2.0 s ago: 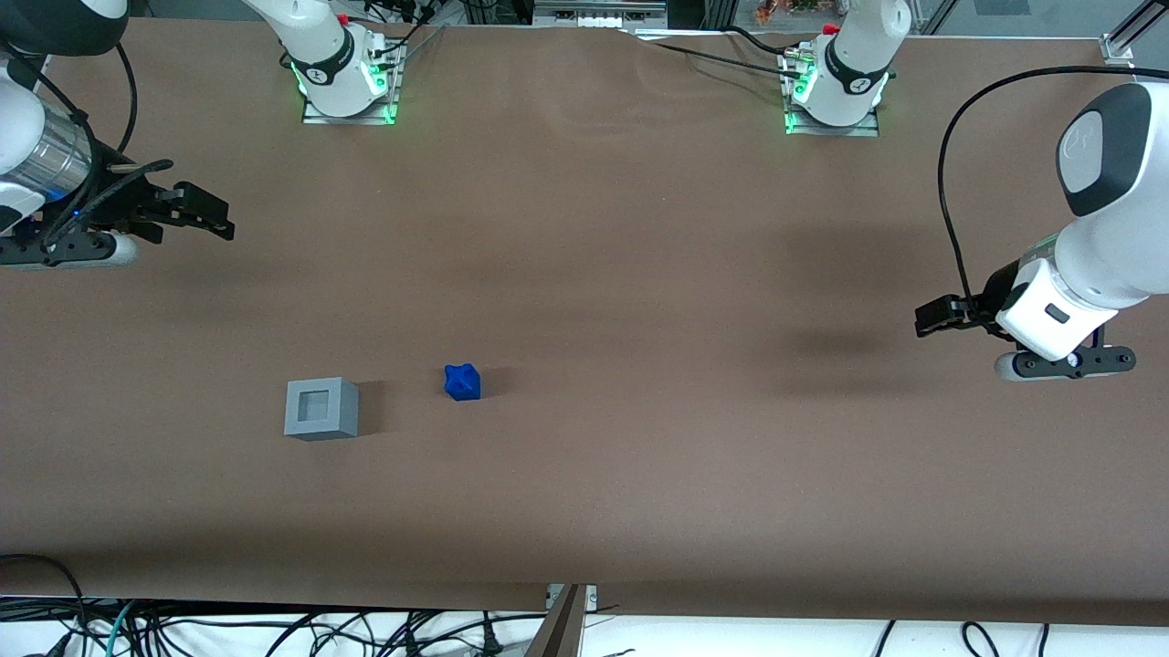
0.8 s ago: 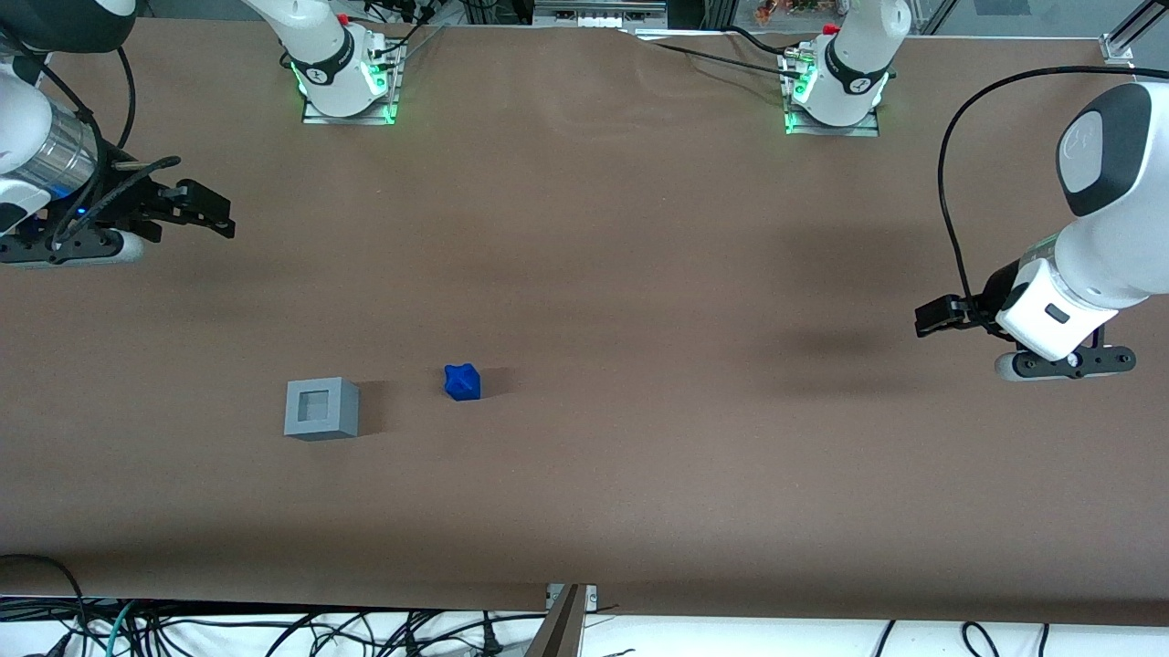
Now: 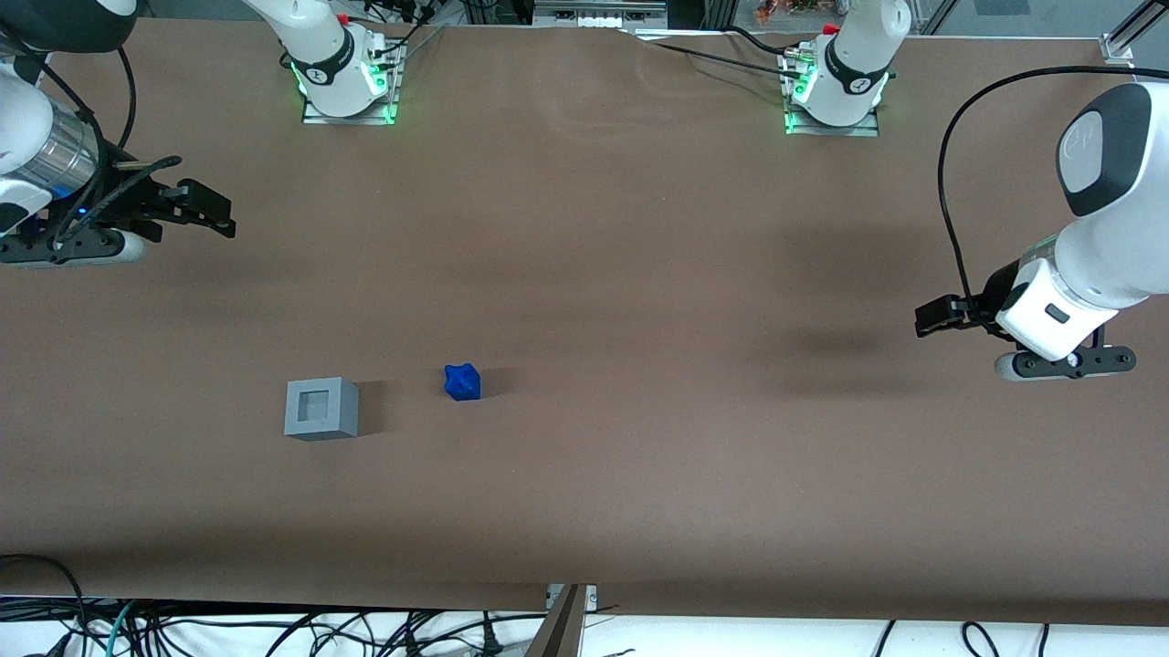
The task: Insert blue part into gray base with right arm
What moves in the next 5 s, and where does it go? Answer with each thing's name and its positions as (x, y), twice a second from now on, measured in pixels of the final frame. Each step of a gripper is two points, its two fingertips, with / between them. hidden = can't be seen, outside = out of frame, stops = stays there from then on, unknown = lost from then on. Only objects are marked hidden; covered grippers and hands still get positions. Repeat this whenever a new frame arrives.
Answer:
blue part: (462, 381) (462, 381) (462, 381) (462, 381) (462, 381) (462, 381) (462, 381) (462, 381) (440, 382) (394, 384) (348, 386)
gripper: (163, 236)/(229, 231) (163, 236)/(230, 231) (163, 235)/(229, 230) (163, 235)/(230, 230) (231, 260)/(293, 254) (348, 311)/(404, 302) (406, 365)/(456, 360) (430, 378)/(479, 374) (439, 383)/(482, 380) (442, 387)/(468, 385) (355, 382)/(385, 379)

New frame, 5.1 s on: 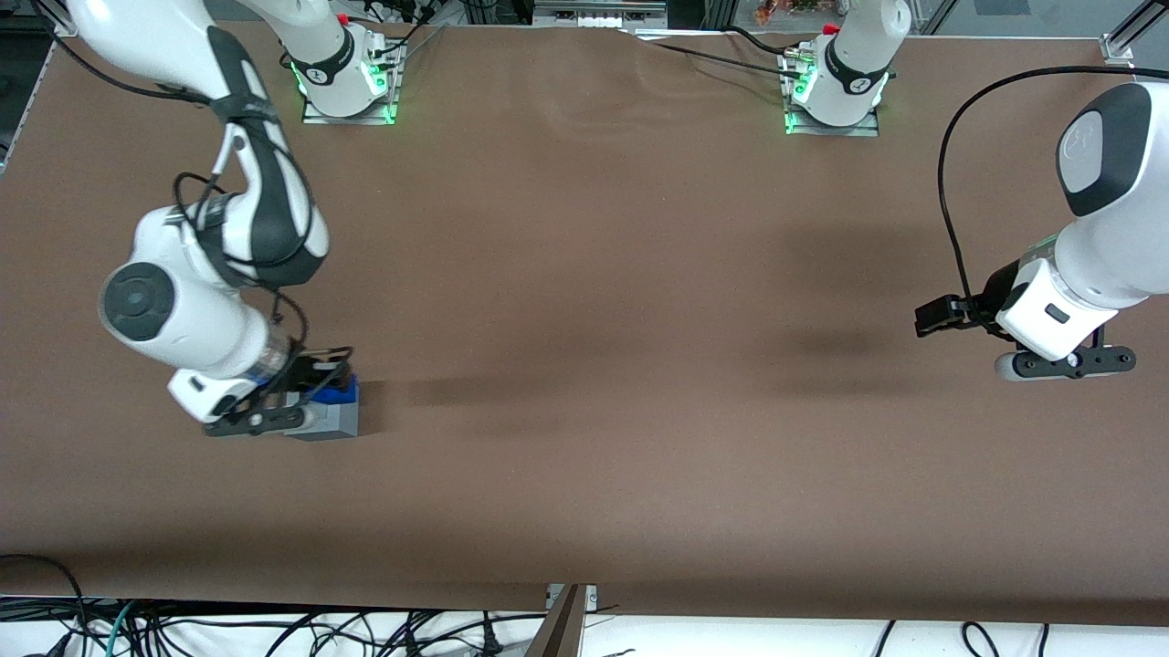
blue part: (336, 387) (295, 395) (297, 401) (301, 405) stops
gripper: (315, 389)/(346, 386) (269, 397)/(299, 395) (273, 405)/(302, 403) (279, 410)/(309, 408) (282, 411)/(311, 409) (286, 408)/(315, 405) (289, 402)/(318, 398) (288, 405)/(316, 401) (292, 409)/(319, 405) (280, 411)/(331, 404) (231, 376)/(288, 367)

